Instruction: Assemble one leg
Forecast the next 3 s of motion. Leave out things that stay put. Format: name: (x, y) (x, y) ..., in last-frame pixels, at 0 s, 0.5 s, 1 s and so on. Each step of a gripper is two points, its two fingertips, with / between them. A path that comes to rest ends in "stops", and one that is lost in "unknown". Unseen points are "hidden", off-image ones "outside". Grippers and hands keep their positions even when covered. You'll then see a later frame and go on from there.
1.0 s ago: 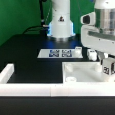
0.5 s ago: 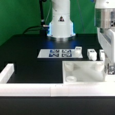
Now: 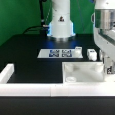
white square table leg with tags: (110, 70) (110, 70) (110, 70) (110, 70) (109, 70) (107, 70) (105, 70)
gripper: (106, 64)/(113, 71) (107, 55)/outside (106, 60)/outside (102, 66)/outside (105, 67)/outside (101, 66)/(110, 69) (101, 66)/(110, 69)

